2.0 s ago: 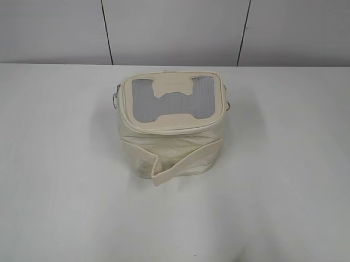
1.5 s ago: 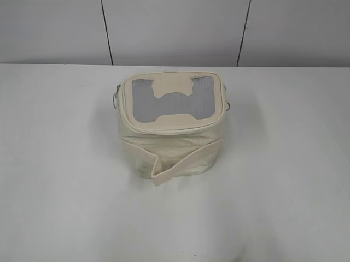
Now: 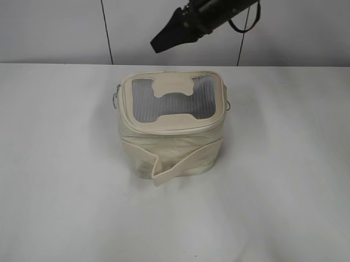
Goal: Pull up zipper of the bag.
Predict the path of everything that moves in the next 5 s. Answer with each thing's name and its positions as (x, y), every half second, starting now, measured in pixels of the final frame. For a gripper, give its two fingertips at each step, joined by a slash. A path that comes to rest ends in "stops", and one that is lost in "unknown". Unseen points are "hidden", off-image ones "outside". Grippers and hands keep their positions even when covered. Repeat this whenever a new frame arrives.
metal ring zipper pull: (116, 98) (115, 96) (113, 95) (112, 93) (112, 93) (112, 92) (113, 93) (109, 97) (110, 120) (161, 138) hidden
robot's left gripper: outside outside outside outside (79, 82)/(86, 96) (109, 88)/(113, 103) (116, 107)/(116, 108) (103, 102)/(103, 102) (105, 137)/(105, 137) (158, 159)/(158, 160) (200, 162)/(201, 163)
robot's right gripper: (154, 46)/(160, 42) (131, 71)/(138, 67) (140, 77)/(146, 73) (142, 76)/(143, 76) stops

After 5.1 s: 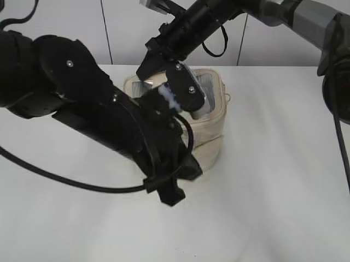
metal ring zipper pull: (227, 96) (227, 97) (227, 97) (227, 97) (227, 97) (227, 98) (227, 98) hidden (232, 101) (239, 114) (201, 135)
robot's left gripper: (199, 168)/(200, 171) (149, 141)/(158, 156) (152, 39)/(161, 45) (188, 57)/(195, 62) (183, 73)/(190, 79) (184, 78)/(185, 79) (184, 78)/(185, 79) (184, 78)/(185, 79) (184, 78)/(185, 79) (184, 78)/(185, 78) (185, 76)/(187, 77)
robot's right gripper: (141, 75)/(143, 75) (185, 32)/(194, 35) (263, 60)/(271, 61) (248, 83)/(258, 79) (243, 94)/(252, 89) (226, 102)/(236, 94) (224, 104)/(233, 95) (212, 109)/(220, 101) (221, 107)/(221, 107) (239, 127)/(239, 127) (210, 158)/(210, 158)

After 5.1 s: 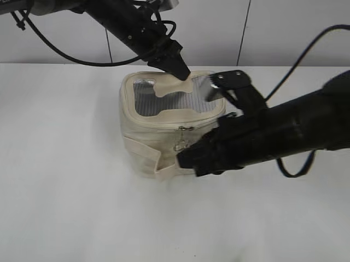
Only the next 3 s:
metal ring zipper pull: (180, 141) (168, 140) (170, 142) stops
metal ring zipper pull: (188, 141) (169, 143) (174, 144) stops
robot's left gripper: (185, 76)/(186, 76) (181, 69)/(189, 69) (138, 26)/(147, 26) outside stops
robot's right gripper: (183, 161)/(183, 161) (181, 172)/(197, 167) (320, 176)/(344, 165) outside stops

